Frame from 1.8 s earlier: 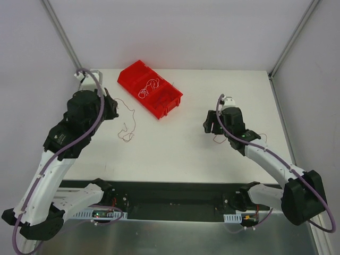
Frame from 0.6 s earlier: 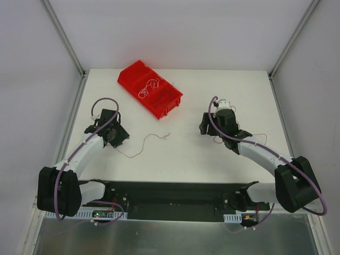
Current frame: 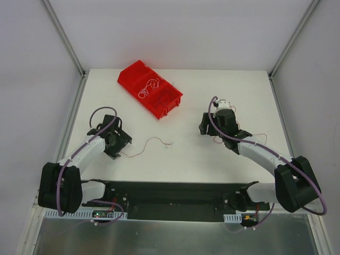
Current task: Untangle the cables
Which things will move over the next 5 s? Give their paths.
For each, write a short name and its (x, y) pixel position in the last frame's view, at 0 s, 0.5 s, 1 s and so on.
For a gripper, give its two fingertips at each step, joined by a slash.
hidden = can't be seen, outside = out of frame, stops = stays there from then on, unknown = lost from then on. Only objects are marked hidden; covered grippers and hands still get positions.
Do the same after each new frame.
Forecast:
thin dark red cable: (147, 145) (153, 146) (158, 147) (164, 149) (165, 147) (167, 145) (171, 141) stops
robot's left gripper: (120, 154)/(130, 143) (138, 139)/(138, 138) (156, 127)/(156, 127) (159, 130)/(159, 131) (159, 130)/(159, 130) (159, 128)/(159, 128) (142, 121)/(152, 127) (158, 124)/(169, 133) (165, 121)/(174, 127) (173, 126)/(173, 126) (171, 130)/(172, 130)
robot's right gripper: (200, 126)/(211, 126) (199, 127)/(210, 126) (178, 132)/(186, 119) (158, 130)/(160, 111) (149, 143)/(153, 129) (153, 134)/(153, 134) (159, 125)/(159, 125) (162, 117)/(162, 117) (164, 121)/(164, 121) (167, 118)/(167, 118) (178, 119)/(180, 125)

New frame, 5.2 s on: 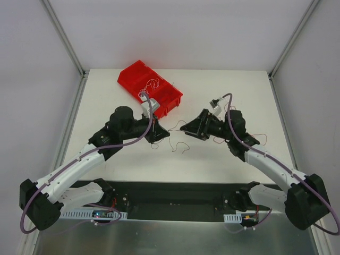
thin dark red cable: (171, 139) (167, 141) (165, 151) (165, 152) (165, 146) (166, 137) (169, 135) (171, 135) (168, 132) (159, 123) hidden
robot's left gripper: (170, 133)/(170, 133) (167, 139)/(168, 140) (167, 145)/(167, 145) (167, 146)/(167, 146) (165, 133)/(166, 134) (155, 124)/(167, 134) (162, 125)/(172, 133) (168, 125)/(176, 133) (174, 130)/(175, 131) (162, 115)/(162, 115) (135, 62)/(136, 62)
robot's right gripper: (181, 128)/(185, 132) (185, 138)/(192, 125) (171, 147)/(173, 134) (168, 143)/(168, 143) (165, 131)/(165, 131) (170, 122)/(170, 122) (169, 120)/(169, 120) (169, 118)/(169, 118) (169, 120)/(169, 120) (188, 116)/(203, 115) (202, 127)/(219, 123)

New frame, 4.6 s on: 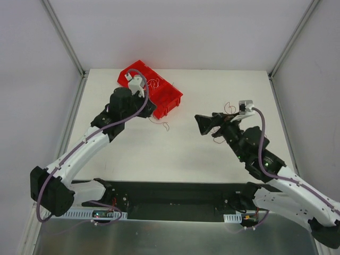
robot's left gripper: (155, 106)/(156, 106) (133, 55)/(134, 55) (129, 56)/(129, 56) (133, 70)/(134, 70) (133, 78)/(134, 78) (136, 84)/(137, 84) (130, 83)/(137, 80) (120, 76)/(135, 71) (130, 88)/(147, 84) (150, 138)/(163, 141) (149, 139)/(162, 142)
robot's right gripper: (196, 115)/(212, 113) (201, 129)/(218, 125) (206, 128)/(223, 124) (204, 127)/(220, 124) (204, 127)/(220, 125) (204, 128)/(220, 126) (203, 129)/(218, 127) (203, 132)/(218, 130) (220, 121)/(236, 127) (210, 126)/(220, 127) (212, 124)/(215, 124)

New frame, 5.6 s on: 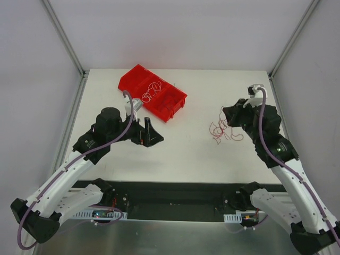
long red cable: (224, 126) (212, 130) (202, 133) (200, 115) (202, 109) (217, 98) (237, 104) (220, 101) (202, 98) (208, 97) (215, 97)
short red cable: (222, 132) (210, 137) (197, 147) (196, 130) (177, 149) (198, 135) (224, 133) (206, 138) (187, 143) (177, 145) (168, 146)
robot's left gripper: (150, 132)/(163, 137) (167, 128)/(175, 135) (193, 115)/(200, 123) (187, 124)/(191, 125) (161, 140)/(166, 140) (150, 136)/(151, 136) (155, 126)/(168, 130) (196, 102)/(207, 114) (193, 116)/(197, 118) (170, 130)/(175, 130) (159, 131)/(171, 133)
robot's right gripper: (224, 109)/(224, 109) (213, 113)/(213, 113) (206, 113)/(206, 113) (209, 89)/(209, 89) (233, 60)/(233, 60) (242, 59)/(242, 59) (244, 67)/(244, 67) (220, 74)/(220, 74) (221, 55)/(221, 55) (232, 38)/(232, 38) (254, 42)/(254, 42)

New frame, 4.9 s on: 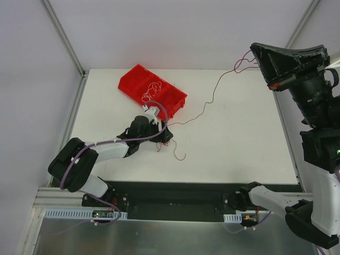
long red cable: (214, 97) (225, 95) (234, 93) (222, 101) (207, 104) (204, 110) (195, 133) (186, 155) (184, 152) (197, 138) (208, 147)
short red cable: (169, 146) (161, 143) (152, 140) (148, 139) (149, 140) stops
robot's left gripper: (160, 132)/(172, 134) (141, 133)/(154, 131) (128, 135)/(141, 130) (116, 134)/(131, 125) (150, 145)/(163, 144) (154, 160)/(166, 159) (157, 167)/(169, 166) (156, 169)/(169, 168) (154, 169)/(168, 169) (148, 161)/(161, 164) (166, 145)/(179, 148)
robot's right gripper: (253, 43)/(253, 43) (289, 30)/(289, 30) (327, 34)/(327, 34) (300, 45)/(300, 45) (226, 44)/(226, 44) (240, 63)/(240, 63) (201, 135)/(215, 129) (169, 150)/(173, 140) (171, 136)/(171, 136) (194, 124)/(194, 124) (222, 142)/(224, 143)

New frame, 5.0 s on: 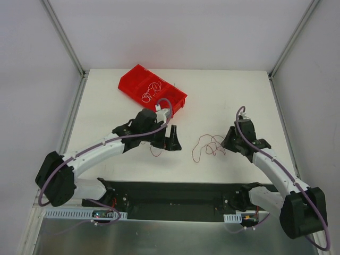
long red cable: (209, 148) (210, 149) (205, 149) (204, 150) (204, 150) (205, 151) (201, 153) (202, 157) (202, 158) (203, 159) (204, 160)
robot's left gripper: (168, 144)/(181, 148) (180, 146)/(193, 150) (181, 146)/(193, 149) (178, 149)/(193, 151) (188, 150)/(204, 148) (190, 150)/(207, 149) (194, 149)/(210, 149) (196, 149)/(209, 149) (196, 149)/(210, 150) (197, 149)/(210, 152) (199, 150)/(200, 150)
robot's right gripper: (222, 144)/(225, 145) (218, 147)/(230, 151) (208, 150)/(212, 151) (205, 143)/(216, 147) (221, 141)/(228, 145) (222, 150)/(224, 150) (208, 148)/(208, 148) (213, 149)/(214, 150) (232, 142)/(234, 143) stops

